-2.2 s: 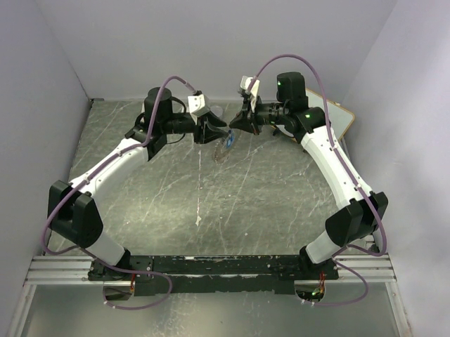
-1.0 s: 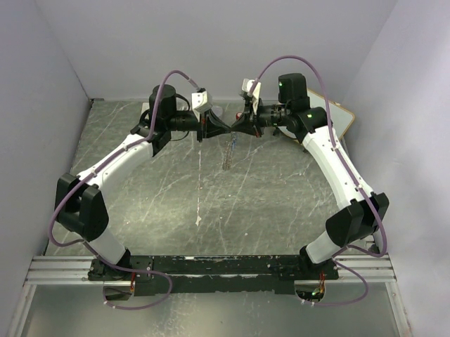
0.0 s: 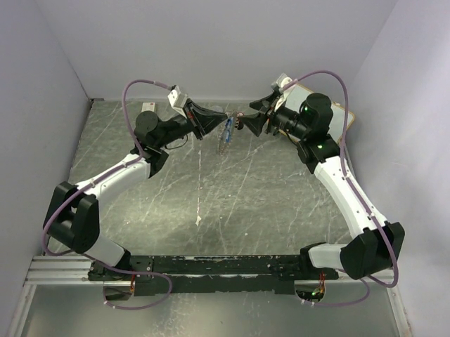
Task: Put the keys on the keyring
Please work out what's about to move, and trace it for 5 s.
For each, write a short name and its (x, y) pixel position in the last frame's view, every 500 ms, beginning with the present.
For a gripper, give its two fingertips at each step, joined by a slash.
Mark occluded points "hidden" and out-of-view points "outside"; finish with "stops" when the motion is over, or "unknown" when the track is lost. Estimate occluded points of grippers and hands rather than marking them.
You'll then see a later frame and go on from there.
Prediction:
large metal keyring disc: (225, 135) (226, 131) (231, 140) (230, 134) (230, 135) (223, 126) (222, 126) (222, 128) (221, 129) (218, 129) (217, 124)
blue-tagged key: (229, 127) (229, 129) (234, 136) (234, 133) (233, 135) (227, 118) (227, 118) (226, 121) (225, 124) stops
robot's left gripper: (226, 115)/(226, 115) (227, 112)/(227, 112) (230, 118)/(230, 118) (229, 114)/(229, 114) (228, 114)/(228, 114) (224, 104)/(224, 104) (222, 100)/(222, 100) stops
robot's right gripper: (239, 116)/(249, 104) (235, 117)/(243, 105) (233, 115)/(235, 111) (233, 113)/(234, 112) (232, 116)/(232, 115) (229, 125)/(229, 123) (230, 125)/(231, 123) (232, 109)/(236, 103) (229, 109)/(232, 103) (225, 108)/(226, 107) (223, 108)/(223, 107)

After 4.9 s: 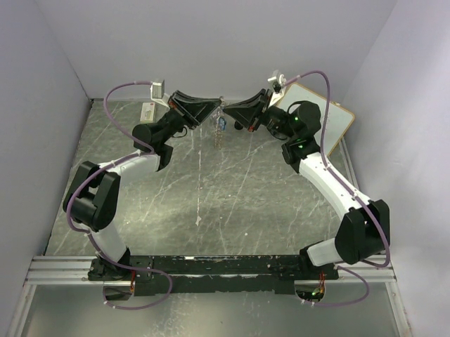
large metal keyring disc: (218, 125) (210, 121) (217, 125) (225, 128) (223, 128) (220, 124) (221, 126) (225, 121) (223, 122) (222, 124) (219, 131)
robot's left gripper: (221, 102)/(221, 102) (221, 100)/(221, 100) (221, 102)/(221, 102) (222, 104)/(222, 104) (223, 104)/(223, 104) (223, 101)/(223, 101) (223, 102)/(223, 102) (222, 101)/(222, 101) (221, 101)/(221, 101) (221, 100)/(221, 100) (213, 110)/(213, 110)
robot's right gripper: (224, 108)/(224, 107) (221, 107)/(221, 106) (226, 106)/(227, 105) (229, 104)/(235, 99) (239, 102)/(252, 94) (231, 124)/(240, 114) (232, 127)/(242, 117) (235, 129)/(248, 119) (234, 132)/(245, 121) (233, 130)/(242, 122) (241, 128)/(254, 123)

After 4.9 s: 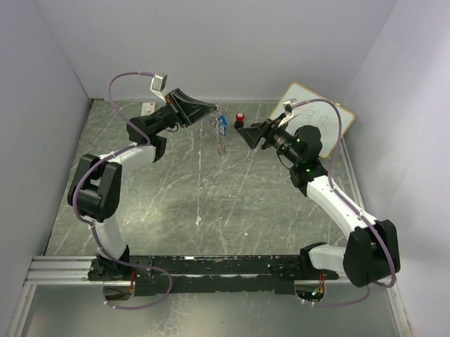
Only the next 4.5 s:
large metal keyring disc: (219, 131) (215, 138) (204, 121) (201, 132) (199, 143) (197, 155) (202, 161) (208, 164) (217, 166) (219, 169)
blue-tagged key: (223, 122) (217, 131) (209, 124) (206, 134) (204, 144) (201, 154) (206, 158) (218, 160) (232, 163) (237, 167)
robot's left gripper: (215, 107)/(215, 107) (209, 118)/(209, 118) (207, 103)/(207, 103) (211, 114)/(211, 114) (205, 127)/(205, 127) (195, 143)/(195, 143) (202, 142)/(202, 142) (218, 145)/(218, 145) (227, 149)/(232, 152) (203, 129)/(215, 134)
robot's right gripper: (239, 128)/(251, 124) (239, 132)/(251, 124) (224, 144)/(236, 133) (227, 141)/(241, 131) (229, 142)/(244, 133) (232, 143)/(247, 134) (234, 142)/(250, 133) (236, 142)/(252, 134) (238, 142)/(255, 134) (240, 142)/(260, 133)

